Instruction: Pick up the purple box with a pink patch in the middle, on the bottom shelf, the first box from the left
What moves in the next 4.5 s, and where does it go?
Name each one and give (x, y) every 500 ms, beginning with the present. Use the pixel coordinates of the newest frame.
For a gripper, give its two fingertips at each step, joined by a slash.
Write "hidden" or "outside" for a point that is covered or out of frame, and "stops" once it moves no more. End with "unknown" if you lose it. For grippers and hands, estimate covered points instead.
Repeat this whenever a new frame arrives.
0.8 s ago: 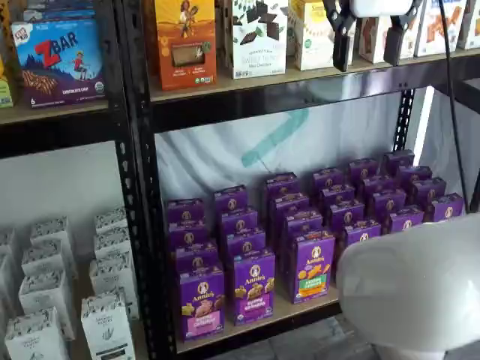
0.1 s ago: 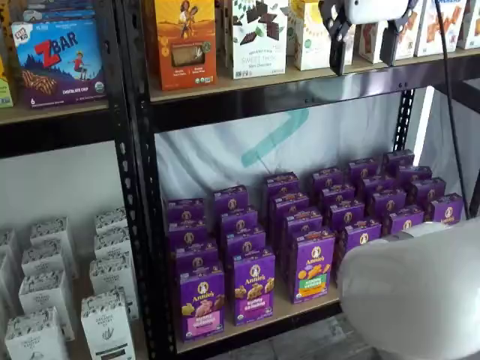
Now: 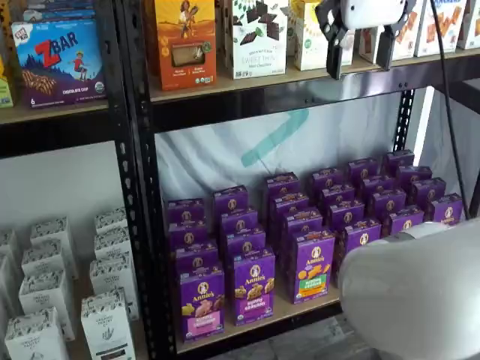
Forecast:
white gripper with black fingers: (335, 79)/(385, 70) (321, 105)/(369, 95) (305, 151)/(351, 140) (293, 195)/(337, 184) (281, 231)/(323, 220) (270, 268)/(309, 258) (259, 283)/(297, 274) (244, 291)/(281, 282) (233, 289)/(268, 280) (224, 286)/(258, 277)

